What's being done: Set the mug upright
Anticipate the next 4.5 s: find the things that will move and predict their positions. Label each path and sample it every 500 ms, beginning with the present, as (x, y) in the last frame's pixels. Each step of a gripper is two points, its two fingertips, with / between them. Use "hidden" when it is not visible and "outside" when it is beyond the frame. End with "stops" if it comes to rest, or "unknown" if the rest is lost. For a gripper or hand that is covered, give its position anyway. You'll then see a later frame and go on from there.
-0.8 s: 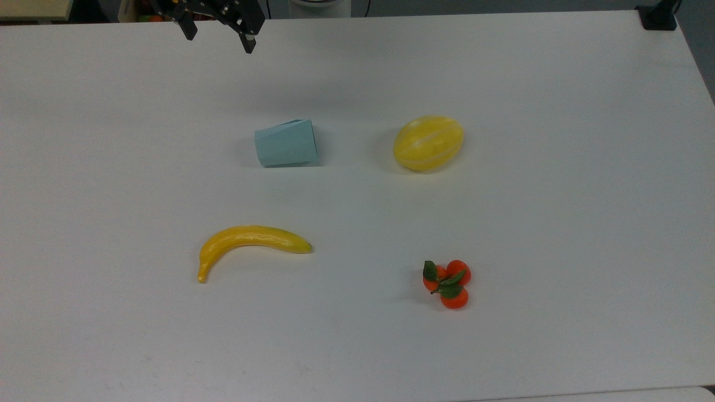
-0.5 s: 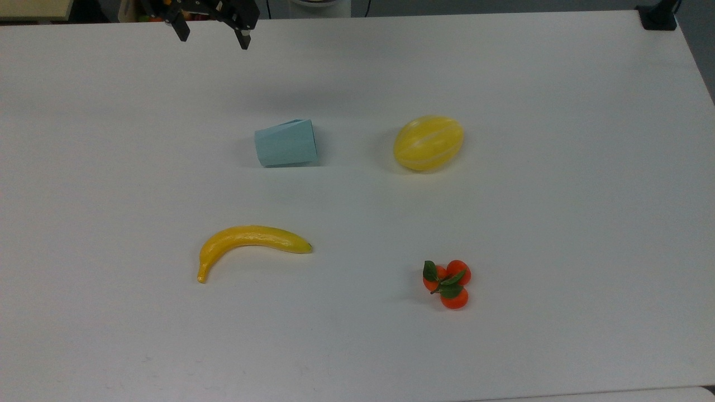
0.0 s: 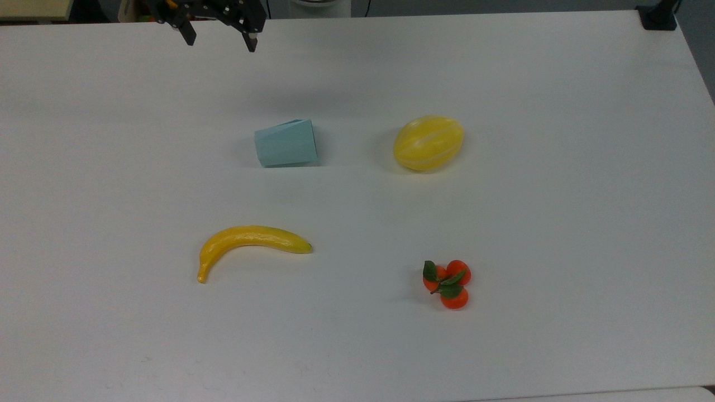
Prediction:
light blue faceted mug: (287, 144) (287, 144) (287, 144) (287, 144) (285, 145) (289, 144) (295, 151) (295, 156) (295, 164) (295, 164)
gripper: (199, 44)/(253, 50) (235, 76)/(289, 79) (263, 102)/(310, 106) (287, 117)/(327, 122) (284, 124)/(305, 128) (281, 125)/(287, 127) (277, 135)/(281, 136) (273, 140)/(278, 141) (266, 139)/(284, 144) (242, 132)/(280, 143)

